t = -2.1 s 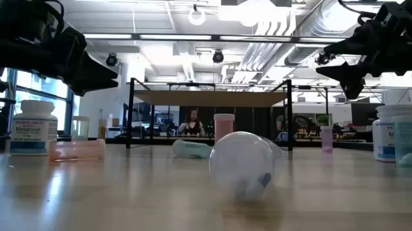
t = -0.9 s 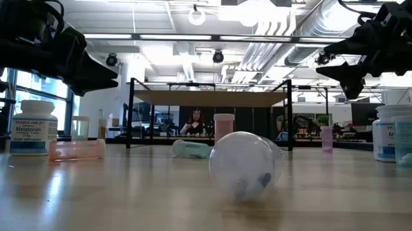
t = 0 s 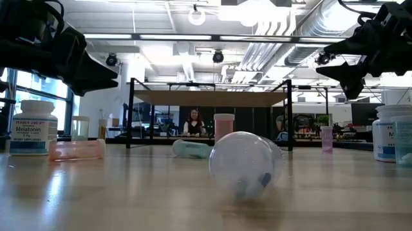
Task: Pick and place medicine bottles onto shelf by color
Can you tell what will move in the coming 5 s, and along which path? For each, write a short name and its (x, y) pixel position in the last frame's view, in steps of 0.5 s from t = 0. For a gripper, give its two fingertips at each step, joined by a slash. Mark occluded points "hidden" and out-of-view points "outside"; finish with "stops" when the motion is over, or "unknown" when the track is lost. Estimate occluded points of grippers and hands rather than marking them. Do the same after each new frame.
robot's left gripper: (118, 85)/(117, 78) (118, 85)/(117, 78) (117, 88)/(119, 75) (119, 82)/(121, 65) (115, 43)/(117, 29) (93, 63)/(104, 58) (86, 88)/(100, 87) (92, 98)/(99, 100) (100, 101)/(99, 99) (100, 104)/(95, 104) (107, 117)/(104, 118)

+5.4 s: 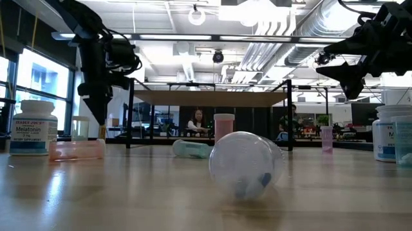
small yellow vial: (102, 133) (102, 133) (102, 133) (113, 95) (123, 58) (142, 47) (160, 67) (166, 77) (170, 84) stops
robot's left gripper: (104, 124)/(102, 125) (103, 126)/(102, 126) (103, 126)/(102, 126) (99, 101)/(99, 100) (121, 52)/(123, 51) (142, 36)/(145, 35) (160, 61)/(163, 60) (165, 76)/(168, 76) (168, 82)/(171, 82) (169, 82)/(172, 82) (170, 83)/(175, 82)

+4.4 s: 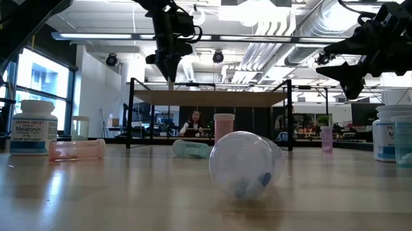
robot's left gripper: (169, 82)/(172, 82) (169, 83)/(173, 82) (170, 83)/(176, 82) (168, 67)/(173, 66) (169, 45)/(174, 41) (177, 40)/(181, 32) (181, 36)/(184, 26) (189, 26)/(193, 15) (188, 27)/(192, 16) stops
robot's right gripper: (323, 54)/(316, 72) (323, 54)/(316, 72) (323, 54)/(316, 72) (323, 54)/(316, 72) (323, 54)/(316, 72) (322, 52)/(316, 71) (320, 43)/(315, 65) (329, 8)/(321, 32) (340, 23)/(345, 46) (367, 62)/(384, 76) (386, 77)/(402, 88)

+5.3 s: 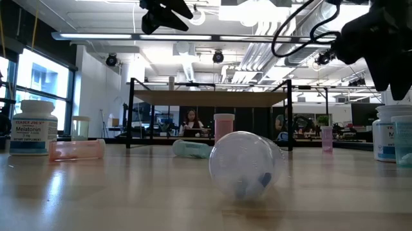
white bottle with blue label: (394, 133) (394, 133) (381, 117) (340, 84) (284, 50) (265, 53) (266, 72) (266, 78) stops
robot's left gripper: (187, 29)/(191, 19) (187, 30)/(191, 20) (186, 31)/(190, 21) (185, 37)/(189, 28) (184, 38)/(189, 30) (184, 39)/(188, 30) (184, 39)/(188, 30) (185, 36)/(189, 26) (178, 41)/(181, 31) (153, 57)/(158, 43) (120, 63)/(125, 53)
robot's right gripper: (382, 94)/(399, 101) (389, 113)/(405, 116) (396, 116)/(407, 118) (332, 62)/(341, 69) (280, 30)/(285, 37) (268, 44)/(273, 48) (267, 65)/(272, 67) (265, 71)/(270, 74) (264, 72)/(272, 75) (257, 62)/(265, 65) (257, 42)/(265, 46)

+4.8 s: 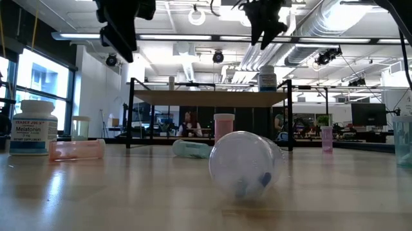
translucent yellow pill bottle: (80, 133) (80, 133) (80, 133) (80, 133) (80, 133) (83, 126) (100, 95) (116, 69) (132, 67) (147, 64) (158, 69)
robot's left gripper: (130, 62)/(133, 52) (106, 76)/(114, 69) (86, 102)/(98, 98) (79, 113)/(92, 110) (77, 127)/(89, 127) (79, 127)/(86, 127) (84, 108)/(89, 107) (122, 57)/(126, 53) (143, 43)/(147, 41) (148, 50)/(153, 48) (157, 67)/(161, 65)

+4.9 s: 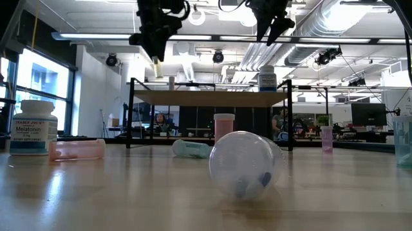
translucent yellow pill bottle: (158, 67) (161, 76) (163, 82) stops
robot's left gripper: (156, 64)/(160, 62) (161, 76)/(165, 75) (161, 79)/(165, 77) (161, 79)/(165, 78) (160, 80)/(166, 78) (156, 72)/(162, 70) (152, 44)/(157, 39) (145, 46)/(151, 39) (127, 59)/(133, 52) (110, 51)/(113, 42) (107, 49)/(111, 39)
robot's right gripper: (259, 42)/(268, 47) (259, 42)/(268, 47) (259, 42)/(268, 47) (259, 43)/(268, 47) (259, 42)/(268, 47) (260, 30)/(269, 37) (252, 17)/(256, 30) (247, 18)/(245, 34) (234, 21)/(229, 38) (230, 46)/(223, 64) (233, 84)/(227, 96)

